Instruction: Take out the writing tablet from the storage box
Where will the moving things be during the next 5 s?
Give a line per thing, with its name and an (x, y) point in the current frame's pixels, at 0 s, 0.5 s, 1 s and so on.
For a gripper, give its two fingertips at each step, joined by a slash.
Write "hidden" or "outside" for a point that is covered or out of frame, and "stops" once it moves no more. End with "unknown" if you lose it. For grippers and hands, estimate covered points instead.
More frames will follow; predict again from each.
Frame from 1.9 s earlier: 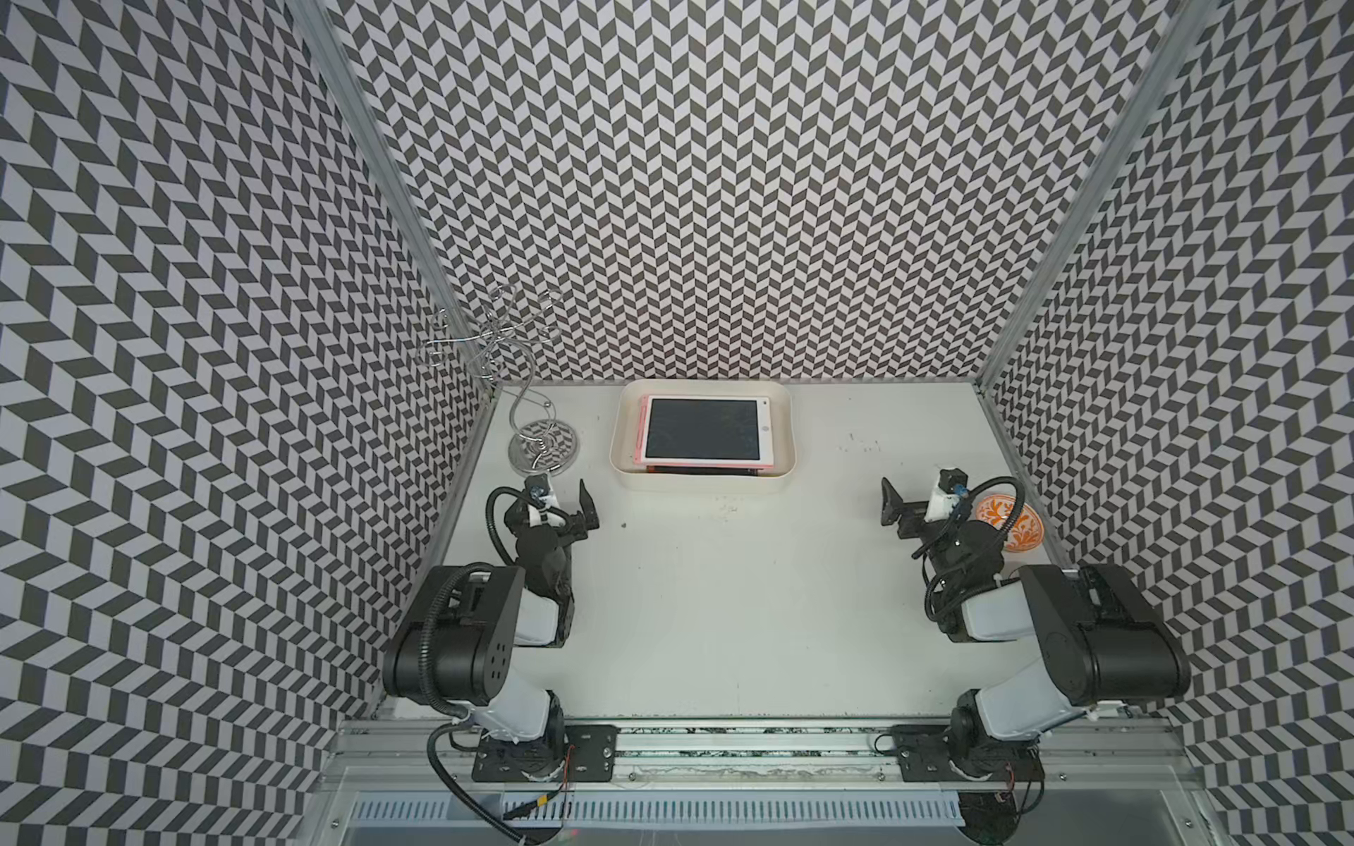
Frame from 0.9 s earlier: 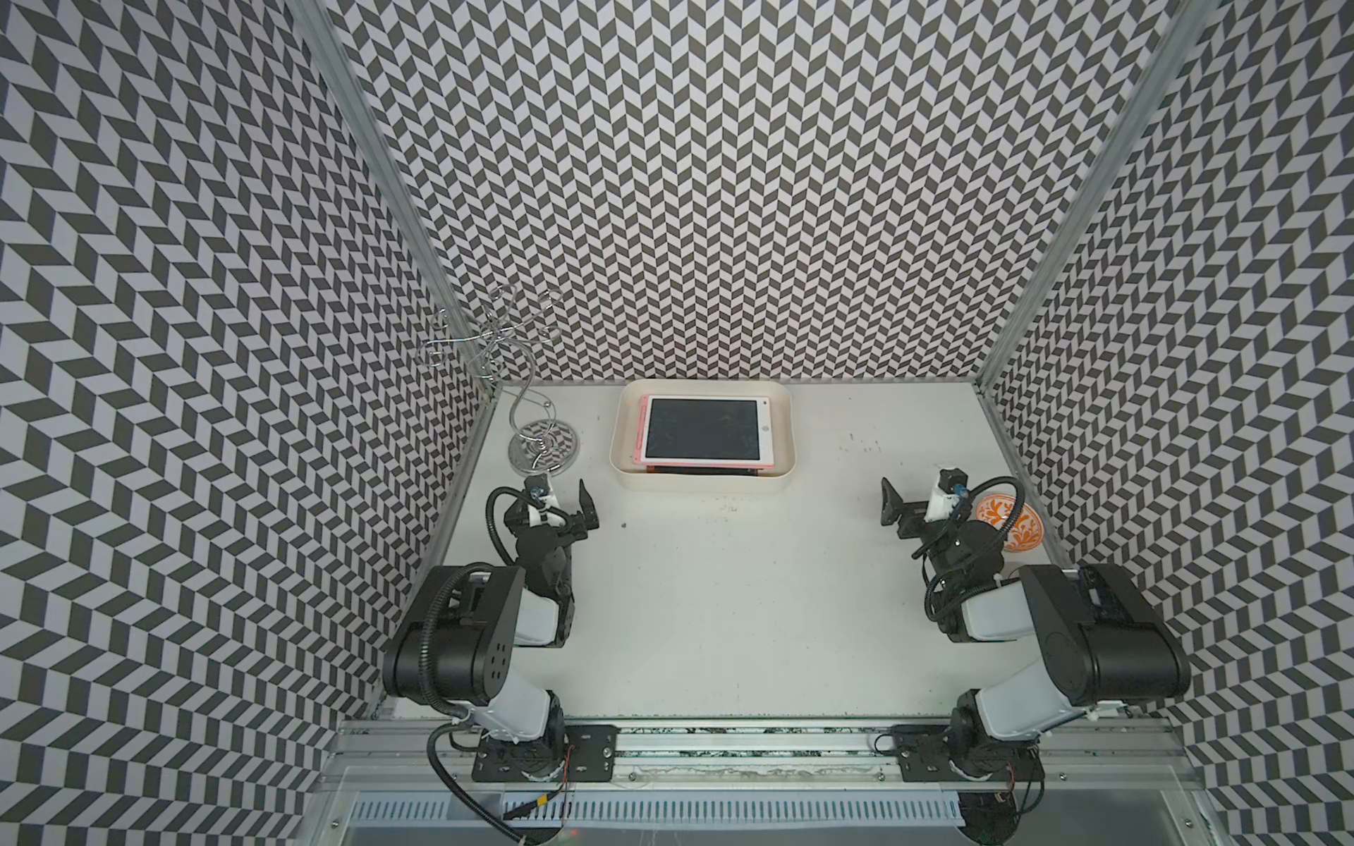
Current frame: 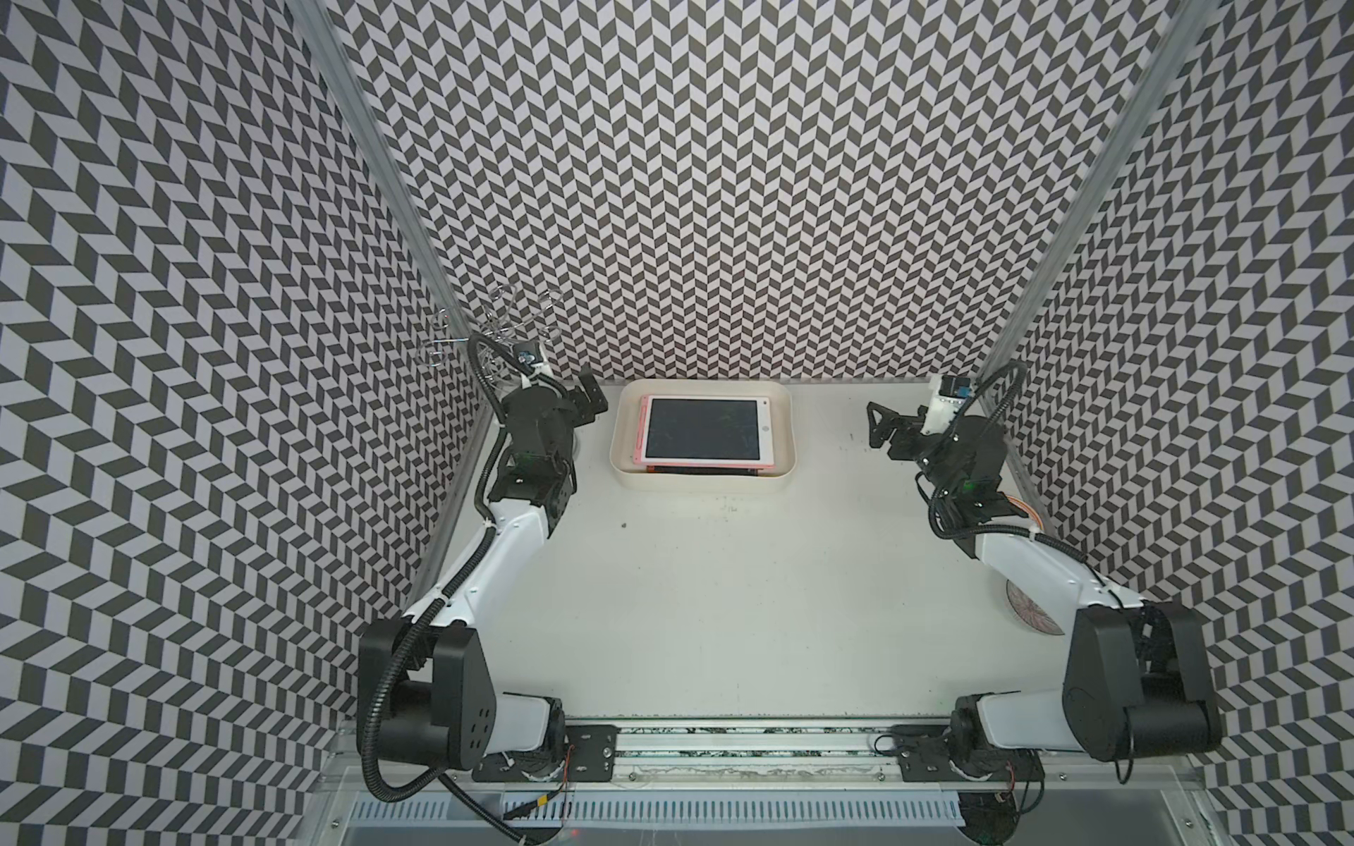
robot's left gripper: (534, 384)/(588, 367) (579, 400)/(630, 395) (592, 421)/(639, 417) (592, 428)/(635, 424) (596, 442)/(632, 440) (606, 441)/(622, 440) (613, 441)/(614, 441) stops
robot's right gripper: (868, 406)/(914, 409) (781, 382)/(829, 385) (737, 396)/(785, 396) (734, 412)/(782, 411) (733, 413)/(781, 413) (741, 410)/(786, 413) (734, 410)/(777, 413) (735, 424)/(778, 428) (729, 431)/(767, 434) (721, 433)/(757, 436) (715, 422)/(756, 424)

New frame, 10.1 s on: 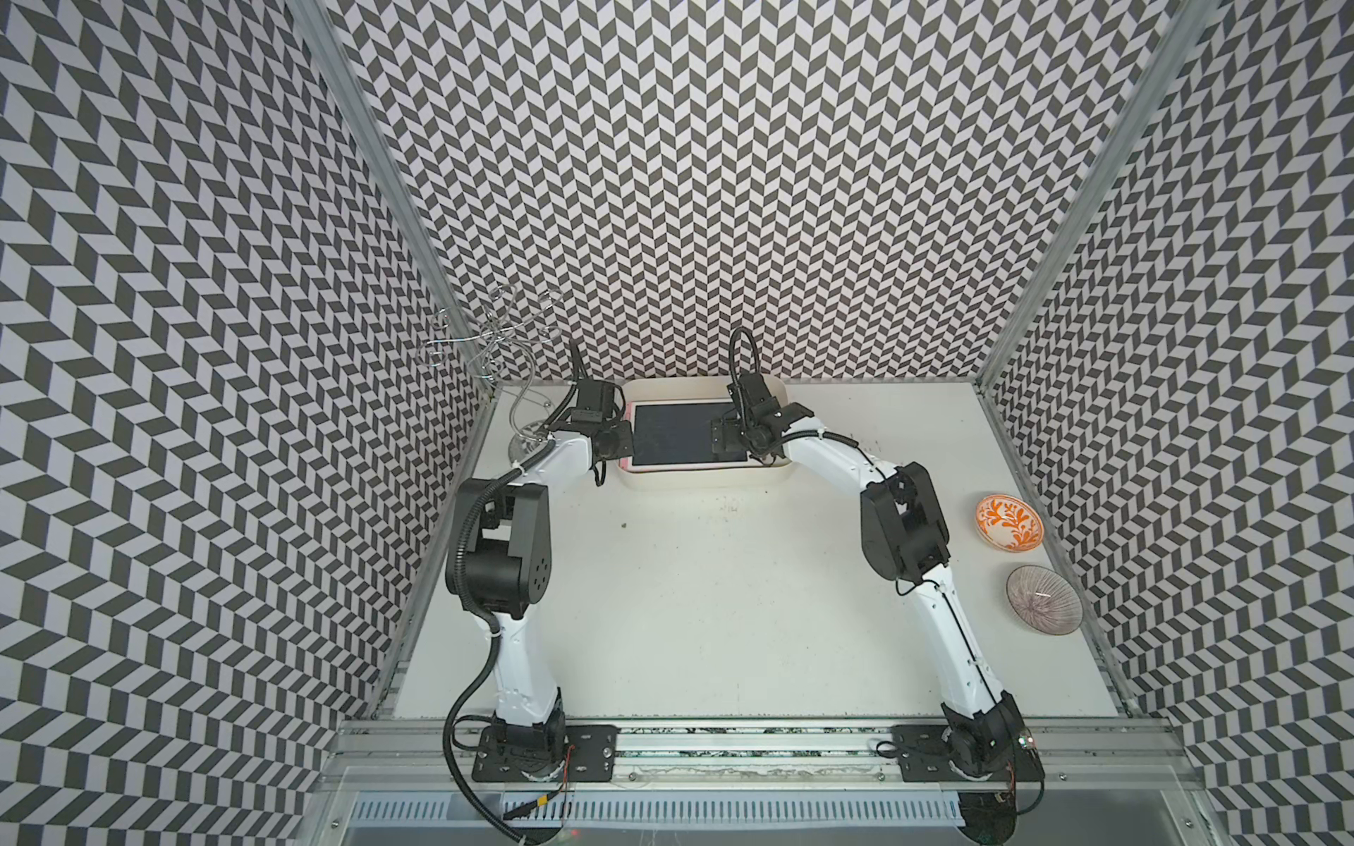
robot's right gripper: (717, 435)/(761, 434) (714, 437)/(757, 436) (711, 432)/(753, 435) (708, 411)/(749, 419) (716, 416)/(751, 429) (717, 409)/(745, 425) (704, 411)/(730, 427) (718, 410)/(743, 423) (732, 419)/(744, 425) stops

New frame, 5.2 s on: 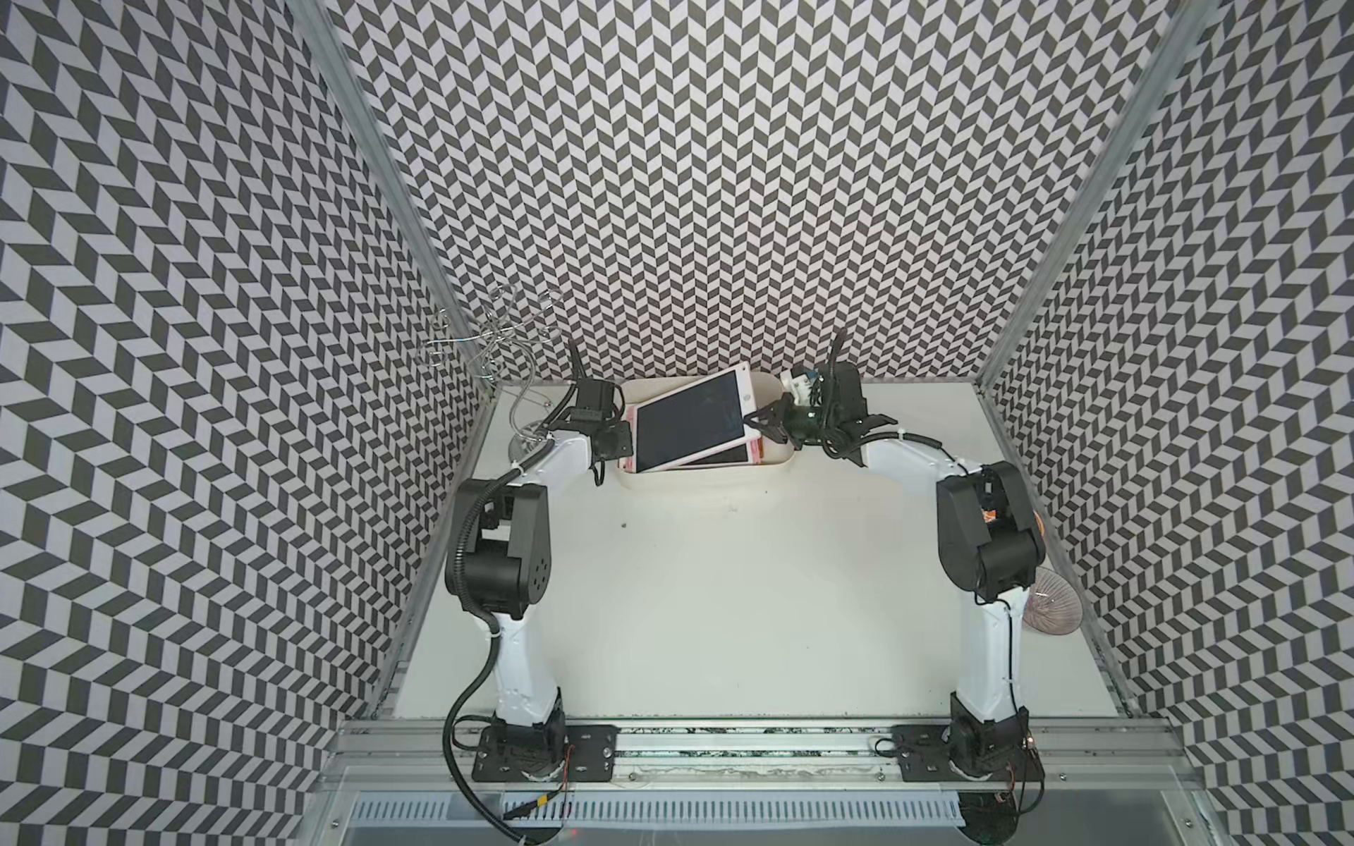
pink and white writing tablet: (692, 419) (702, 414) (710, 417) (704, 439) (675, 479) (649, 507) (626, 516) (603, 525) (599, 527) (594, 530) (582, 530)
robot's left gripper: (615, 442)/(616, 442) (612, 439)/(619, 438) (601, 407)/(624, 404) (596, 391)/(645, 385) (620, 390)/(673, 391) (600, 422)/(656, 422) (595, 423)/(650, 419) (581, 444)/(634, 438) stops
robot's right gripper: (745, 419)/(746, 420) (757, 414)/(758, 416) (769, 413)/(770, 415) (782, 448)/(783, 450) (754, 508)/(755, 510) (708, 525)/(708, 527) (689, 535)/(690, 537) (668, 537)/(669, 539) (660, 535)/(661, 536) (655, 542)/(656, 544) (642, 547)/(643, 549)

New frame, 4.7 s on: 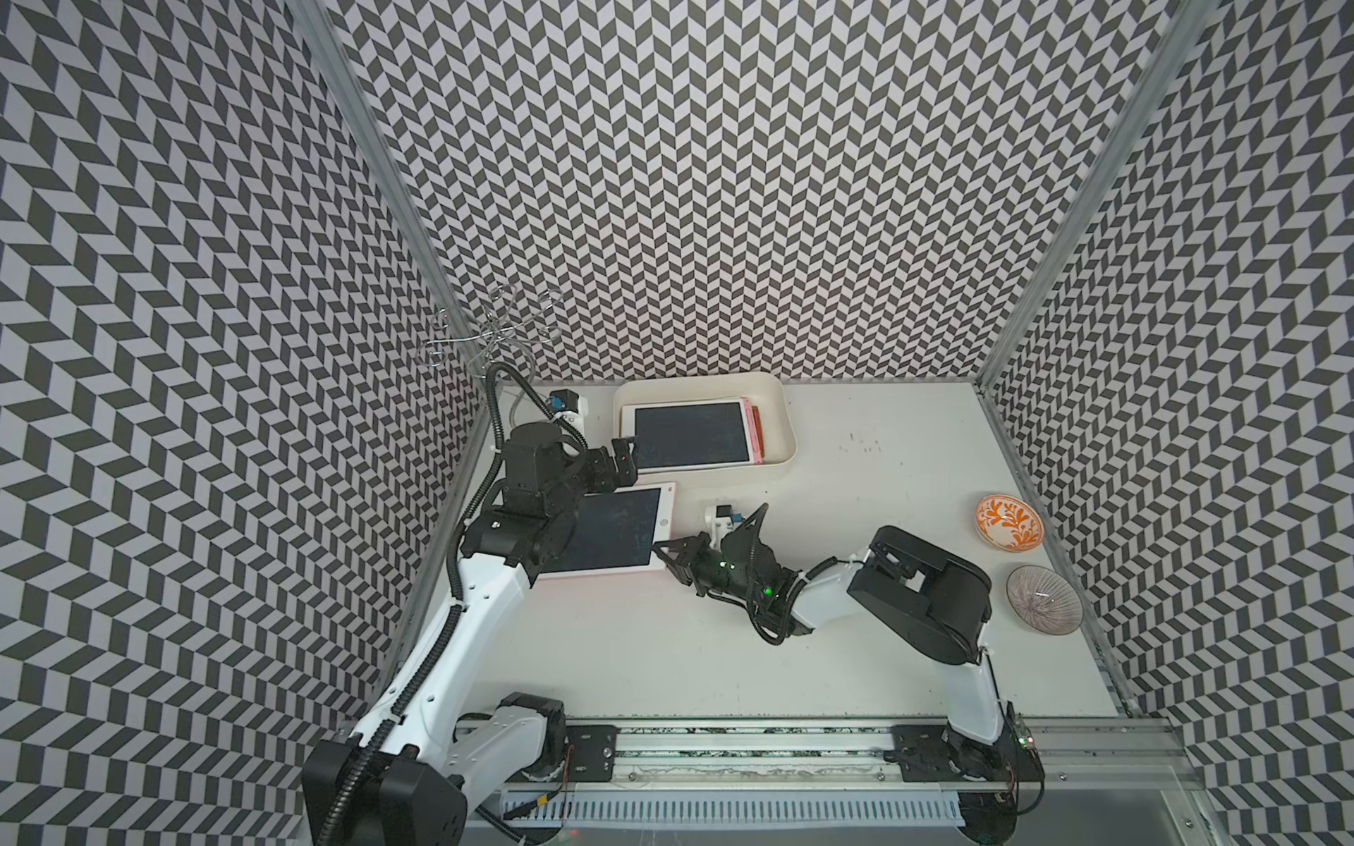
robot's left gripper: (585, 446)/(637, 441) (584, 449)/(635, 444) (583, 451)/(634, 446) (580, 451)/(631, 444) (576, 451)/(626, 443) (584, 452)/(632, 440) (620, 410)/(666, 402) (635, 421)/(679, 413) (639, 431)/(682, 422) stops
robot's right gripper: (653, 547)/(654, 549) (632, 541)/(635, 546) (622, 535)/(635, 553) (618, 528)/(648, 553) (632, 509)/(669, 533) (744, 414)/(787, 433) (773, 396)/(814, 399) (778, 403)/(804, 403) (783, 409)/(794, 409) (785, 420)/(787, 419) (794, 431)/(796, 431)

